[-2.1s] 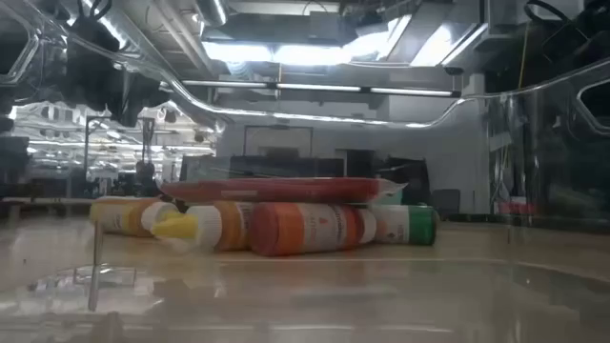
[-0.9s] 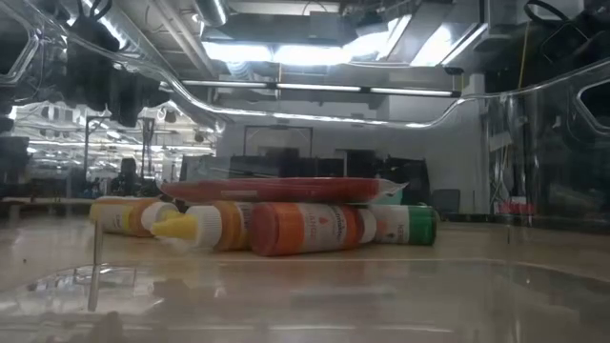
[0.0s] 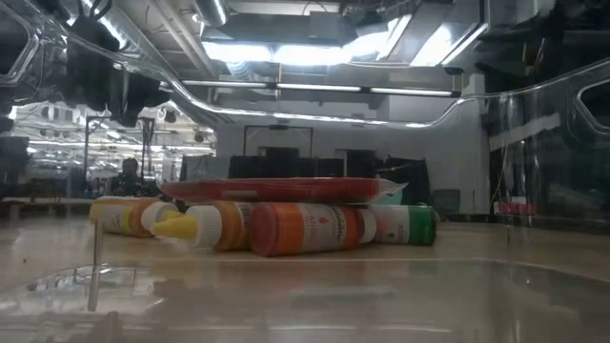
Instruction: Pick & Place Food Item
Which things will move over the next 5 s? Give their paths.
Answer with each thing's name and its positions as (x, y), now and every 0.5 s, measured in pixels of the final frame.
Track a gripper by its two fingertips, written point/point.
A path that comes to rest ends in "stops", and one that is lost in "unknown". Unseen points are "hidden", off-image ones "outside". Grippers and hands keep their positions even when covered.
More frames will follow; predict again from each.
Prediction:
robot's left gripper: (171, 99)/(163, 90) (175, 53)/(173, 43) outside (144, 4)/outside (172, 10)/outside (174, 84)/(178, 68) (162, 142)/(167, 122) (148, 165)/(154, 146) stops
robot's right gripper: (479, 38)/(474, 61) (478, 38)/(475, 60) (450, 19)/(461, 32) (443, 7)/(455, 20) outside/(407, 19) (410, 67)/(424, 83) (384, 112)/(405, 138) (374, 177)/(399, 200) (357, 184)/(382, 205) (356, 181)/(380, 204) (359, 188)/(384, 210)

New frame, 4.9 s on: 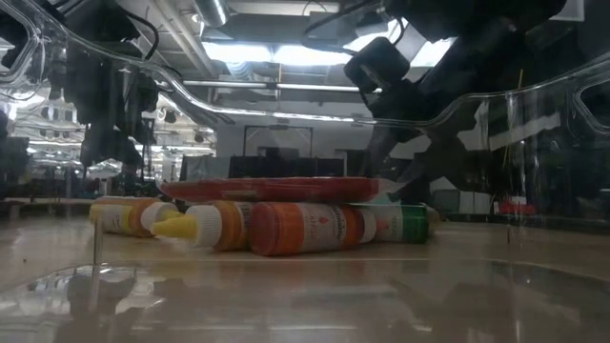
red flat packet: (281, 190) (279, 190) (270, 179) (271, 138) (299, 122) (303, 160) (295, 173) (303, 184) (299, 196) stops
robot's left gripper: (149, 167)/(155, 147) (148, 167)/(155, 147) (151, 166)/(158, 146) (194, 123)/(200, 100) (197, 126)/(203, 105) (197, 127)/(205, 107) (197, 128)/(205, 108) (194, 133)/(203, 114) (194, 133)/(203, 114) (223, 49)/(222, 23) (210, 76)/(208, 55)
robot's right gripper: (360, 182)/(384, 204) (341, 204)/(364, 226) (334, 200)/(335, 201) (280, 47)/(280, 47) (305, 72)/(305, 72) (294, 129)/(294, 129) (305, 150)/(305, 150) (312, 120)/(316, 127) (312, 106)/(320, 122) (273, 10)/(273, 33) outside

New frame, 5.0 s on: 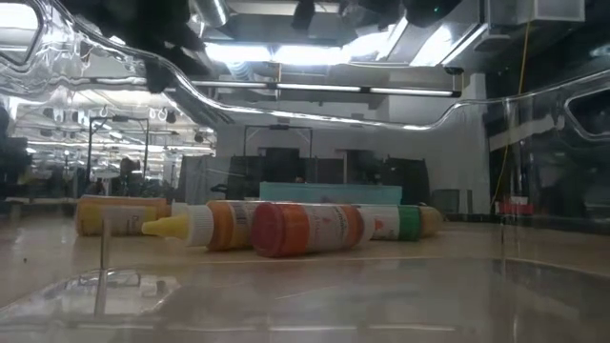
round golden pastry: hidden hidden hidden hidden hidden hidden hidden (237, 110) (105, 6) hidden hidden
robot's left gripper: (210, 76)/(208, 55) (224, 148)/(221, 138) (251, 188)/(258, 178) (257, 198)/(267, 189) (255, 200)/(265, 192) (262, 226)/(273, 220) (276, 217)/(278, 216) (261, 125)/(262, 123) (65, 8)/(63, 5) outside outside

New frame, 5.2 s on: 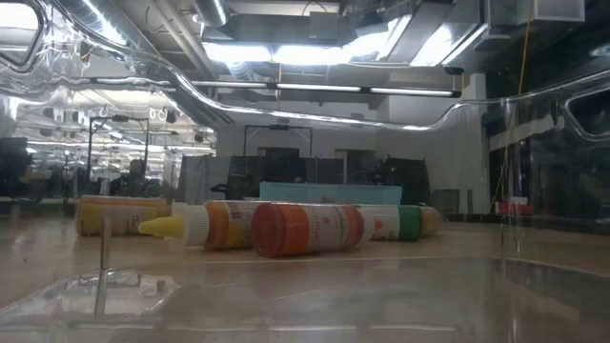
round golden pastry: hidden hidden hidden hidden hidden hidden hidden hidden hidden (245, 177) (200, 41)
robot's left gripper: outside outside outside outside (173, 60)/(182, 30) (246, 142)/(253, 129) (266, 189)/(265, 182) (264, 201)/(264, 196) (262, 232)/(262, 230) (272, 184)/(273, 183) (191, 47)/(191, 46)

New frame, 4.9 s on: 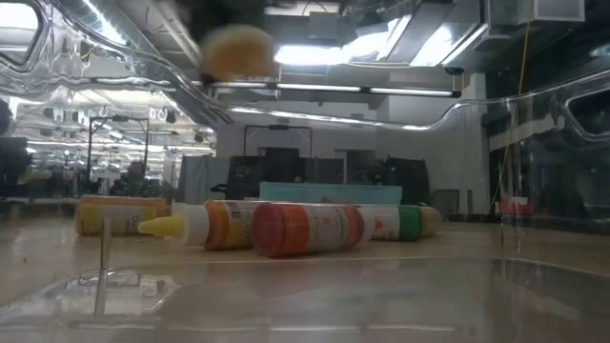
round golden pastry: (237, 54) (88, 1) hidden hidden hidden hidden hidden hidden hidden hidden hidden
robot's left gripper: (239, 66)/(239, 65) (51, 6)/(50, 4) outside outside outside outside outside outside (65, 19)/outside (244, 95)/(254, 77) (307, 149)/(322, 139)

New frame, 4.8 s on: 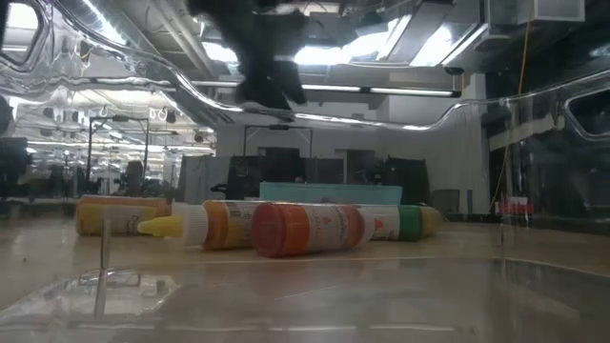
robot's left gripper: (294, 121)/(305, 109) (323, 173)/(339, 164) (315, 191)/(330, 186) (301, 215)/(318, 213) (306, 225)/(321, 222) (323, 203)/(325, 202) (299, 111)/(300, 110) outside outside outside outside

